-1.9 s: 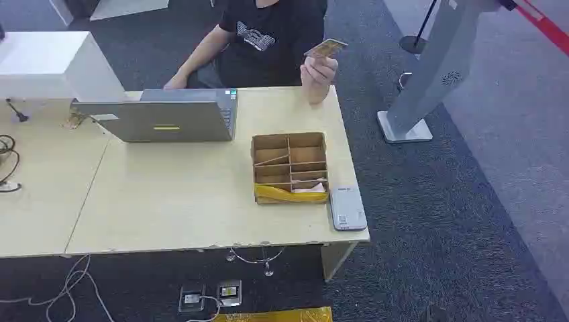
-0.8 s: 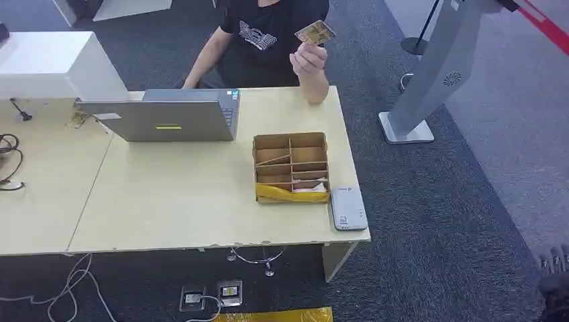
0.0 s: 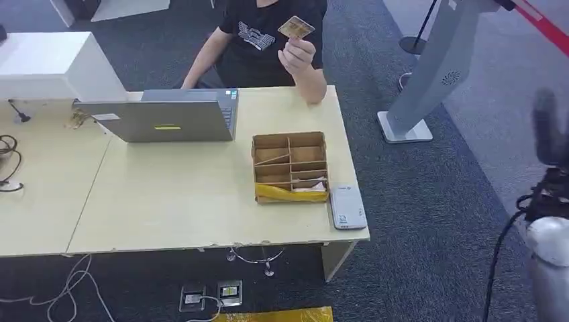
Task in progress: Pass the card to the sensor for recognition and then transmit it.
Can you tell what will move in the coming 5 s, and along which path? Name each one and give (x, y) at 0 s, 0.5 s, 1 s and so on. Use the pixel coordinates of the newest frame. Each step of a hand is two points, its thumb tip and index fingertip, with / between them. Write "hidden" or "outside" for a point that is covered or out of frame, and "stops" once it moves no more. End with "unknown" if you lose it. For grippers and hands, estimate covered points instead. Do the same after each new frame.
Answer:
gold card: (296, 28) (324, 43) (345, 98) (352, 133) (345, 136) (353, 141) (361, 146) (364, 162) (375, 192) (383, 211) (384, 210)
robot hand: (544, 147)/(541, 93) (408, 82)/(409, 41) (373, 112)/(374, 71) (346, 135)/(344, 101) (340, 144)/(336, 121) (348, 148)/(347, 129) (357, 151)/(358, 138) (360, 167)/(361, 154) (372, 197)/(373, 186) (377, 217)/(384, 205) (379, 215)/(386, 203)
human hand on the right: (294, 37)/(291, 41) (309, 43)/(317, 48) (337, 92)/(347, 96) (346, 122)/(358, 126) (324, 104)/(335, 109) (296, 59)/(303, 64) (269, 13)/(271, 20) (264, 5)/(265, 13) (262, 6)/(261, 14) stops

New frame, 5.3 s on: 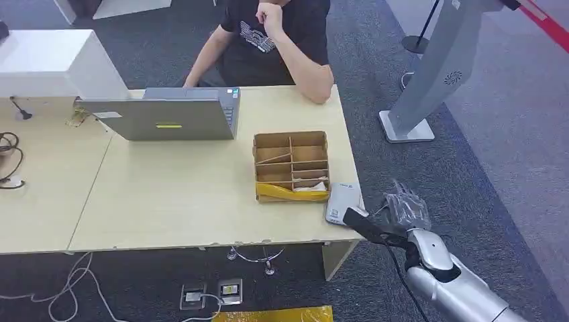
gold card: (385, 209) (383, 204) (365, 209) (352, 212) (363, 203) (375, 179) (362, 145) (342, 143) (320, 129) (268, 82) hidden
robot hand: (380, 214)/(387, 202) (380, 209)/(385, 197) (359, 215)/(355, 204) (349, 220)/(343, 208) (360, 211)/(358, 199) (372, 186)/(374, 173) (360, 153)/(357, 140) (342, 150)/(336, 136) (327, 158)/(318, 123) (320, 173)/(319, 121) (320, 185)/(329, 135)
human hand on the right: (260, 8)/(258, 16) (260, 8)/(257, 17) (260, 8)/(256, 17) (260, 9)/(256, 18) (259, 9)/(255, 19) (260, 7)/(256, 17) (292, 31)/(293, 40) (322, 108)/(331, 116) (316, 115)/(317, 124) (264, 71)/(259, 73) (263, 85)/(260, 91)

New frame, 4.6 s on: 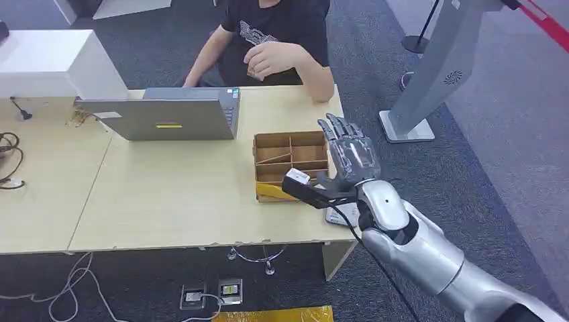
robot hand: (319, 176)/(320, 122) (320, 187)/(332, 138) (317, 196)/(330, 145) (313, 201)/(326, 151) (309, 201)/(322, 152) (306, 201)/(320, 152) (304, 201)/(319, 153) (303, 203)/(317, 156) (300, 208)/(310, 161) (308, 194)/(310, 177) (313, 174)/(313, 161)
human hand on the left: (195, 92)/(185, 98) (194, 92)/(184, 98) (184, 90)/(171, 95) (180, 89)/(166, 93) stops
human hand on the right: (252, 60)/(245, 61) (266, 91)/(264, 98) (265, 95)/(262, 100) (262, 97)/(259, 102) (260, 97)/(257, 103) stops

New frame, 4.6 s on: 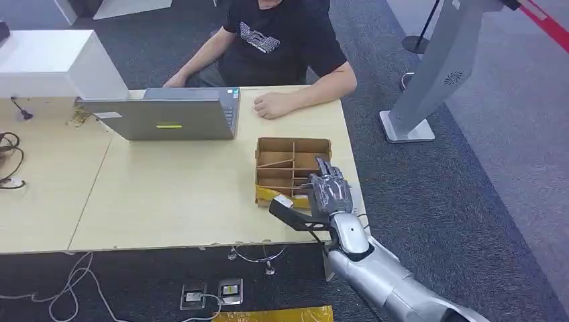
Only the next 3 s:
gold card: (309, 186) (312, 163) (315, 140) (316, 122) (308, 122) (293, 107) (278, 93)
robot hand: (309, 191)/(310, 180) (314, 169)/(314, 156) (319, 147)/(317, 132) (321, 130)/(319, 113) (315, 128)/(311, 112) (311, 137)/(310, 105) (307, 145)/(310, 97)
human hand on the right: (259, 98)/(254, 103) (258, 97)/(254, 103) (258, 97)/(254, 103) (264, 95)/(262, 103) (293, 91)/(302, 104) (285, 84)/(293, 96) (278, 77)/(283, 89)

